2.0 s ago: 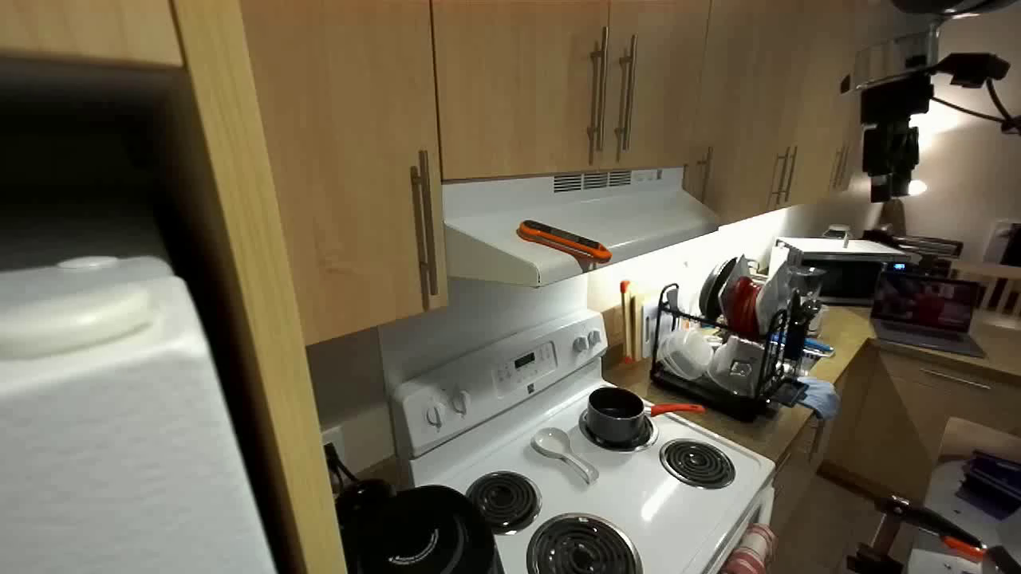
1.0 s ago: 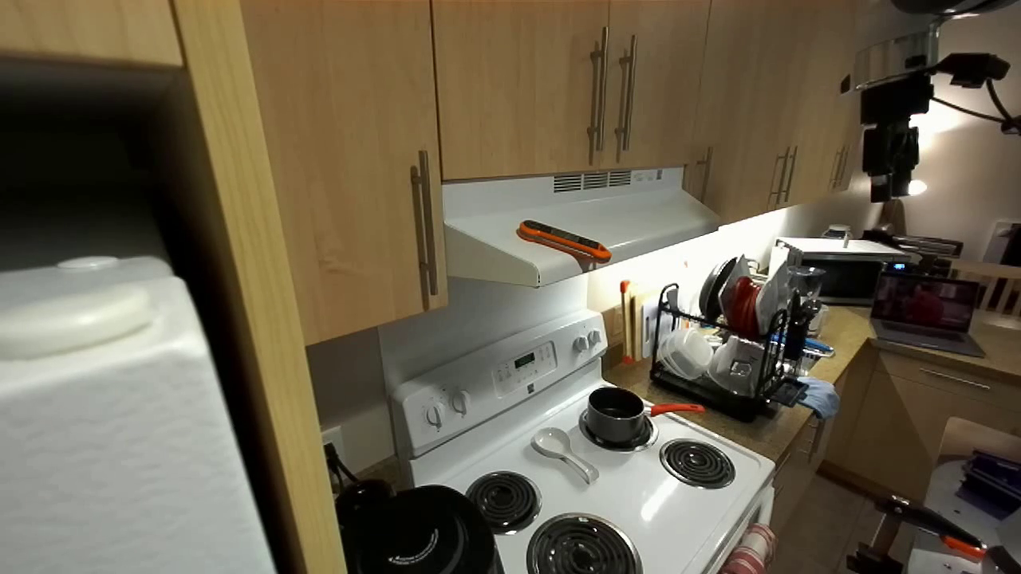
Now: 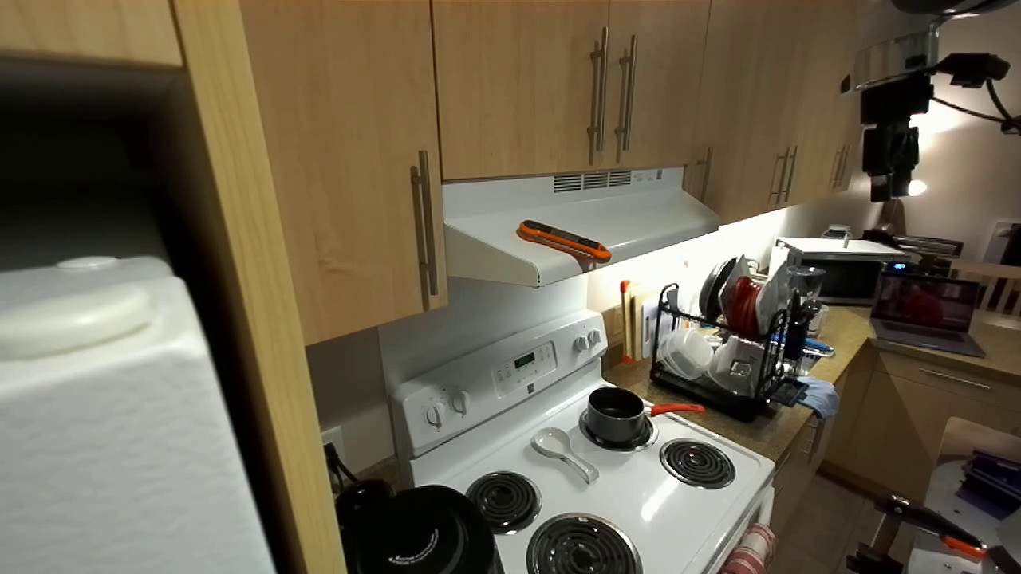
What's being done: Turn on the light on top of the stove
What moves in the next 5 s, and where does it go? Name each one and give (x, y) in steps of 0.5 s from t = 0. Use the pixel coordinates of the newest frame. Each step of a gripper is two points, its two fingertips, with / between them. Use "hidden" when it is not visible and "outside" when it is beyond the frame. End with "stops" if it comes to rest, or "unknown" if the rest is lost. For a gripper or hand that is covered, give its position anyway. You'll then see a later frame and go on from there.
gripper: (902, 196)/(882, 202) (902, 196)/(881, 202) (871, 204)/(850, 210) (824, 209)/(802, 217) (785, 212)/(762, 221) (763, 204)/(737, 212) (752, 198)/(726, 206) (746, 192)/(720, 199) (746, 194)/(720, 200) (735, 186)/(709, 193) (719, 195)/(693, 203)

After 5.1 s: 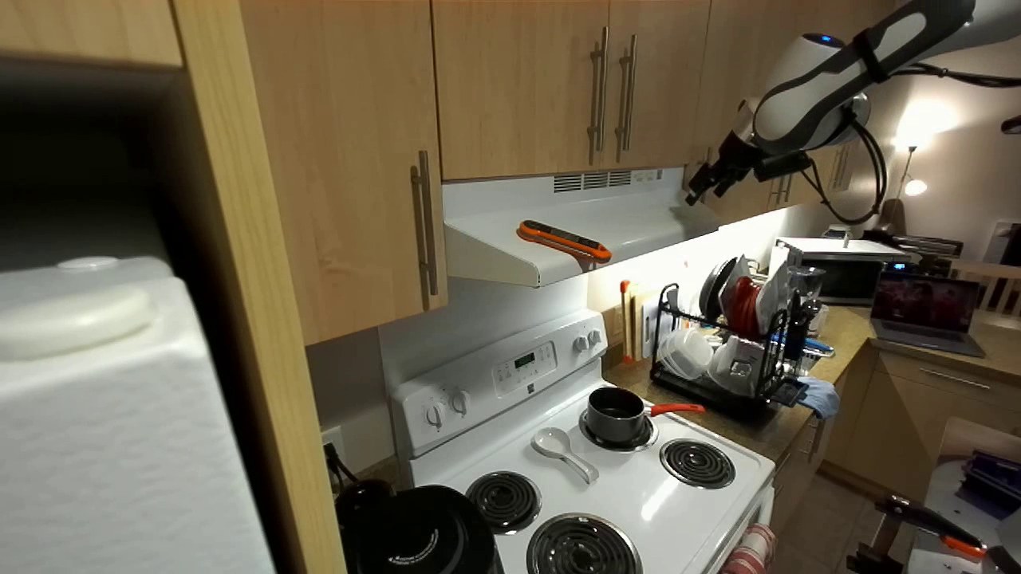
gripper: (716, 195)/(690, 203) (704, 190)/(677, 196) (699, 178)/(670, 181) (694, 176)/(666, 180) (684, 182)/(670, 184) (675, 183)/(675, 183) (671, 181)/(671, 181) (663, 177)/(662, 177) stops

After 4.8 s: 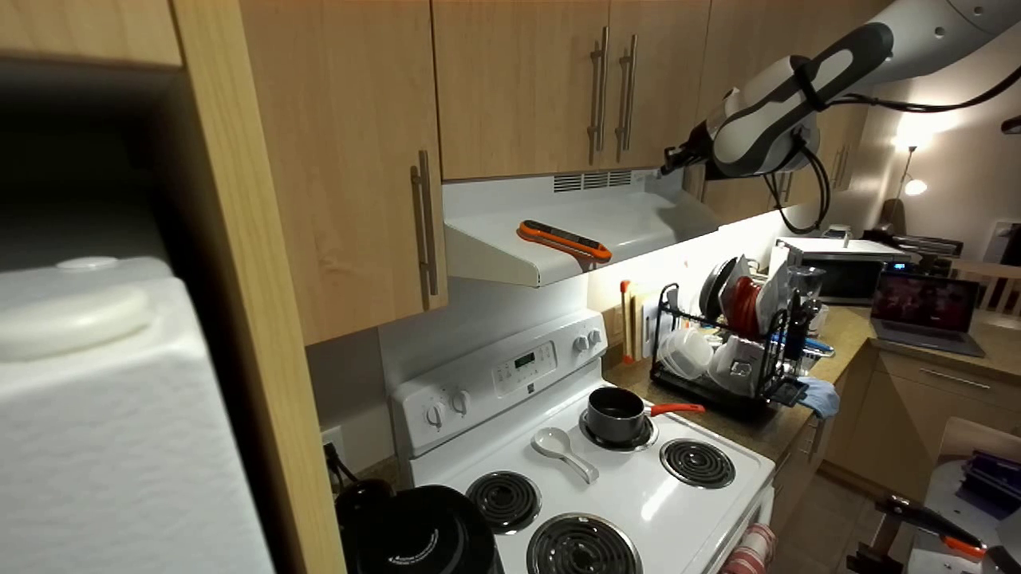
gripper: (664, 172)/(663, 172) (663, 173)/(662, 173) (660, 175)/(659, 175) (658, 173)/(657, 174) (656, 174)/(655, 174) (654, 174)/(653, 174) (652, 173)/(651, 173) (651, 173)/(650, 173) (650, 176)/(645, 175) (670, 182)/(652, 182) (690, 185)/(668, 186)

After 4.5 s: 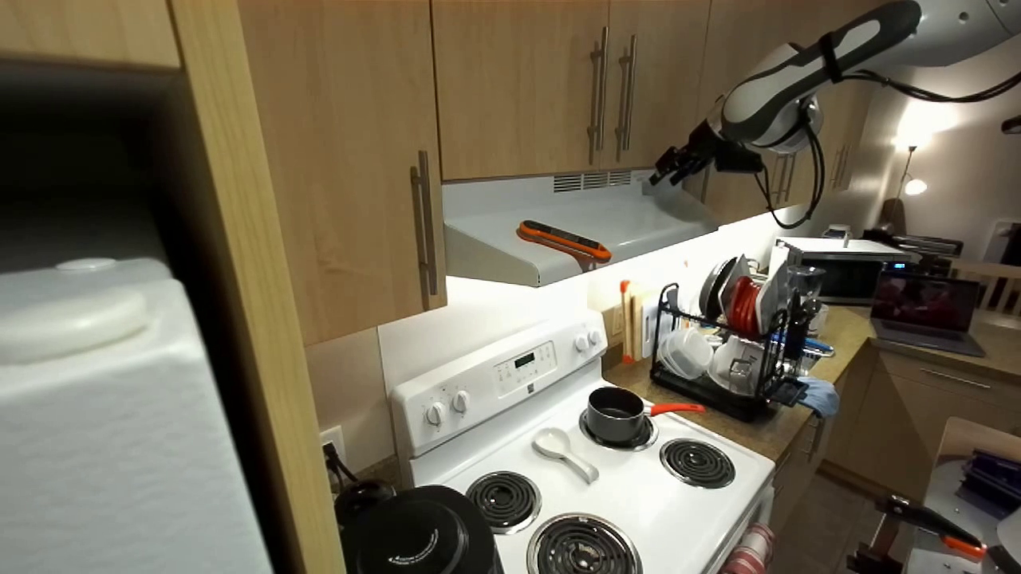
gripper: (671, 182)/(653, 182) (691, 186)/(669, 187) (701, 195)/(681, 196) (718, 195)/(698, 196) (731, 196)/(712, 196) (736, 196)/(720, 197) (747, 189)/(738, 190) (757, 191)/(758, 191) (770, 201)/(781, 196) (789, 208)/(810, 199) (806, 209)/(835, 198)

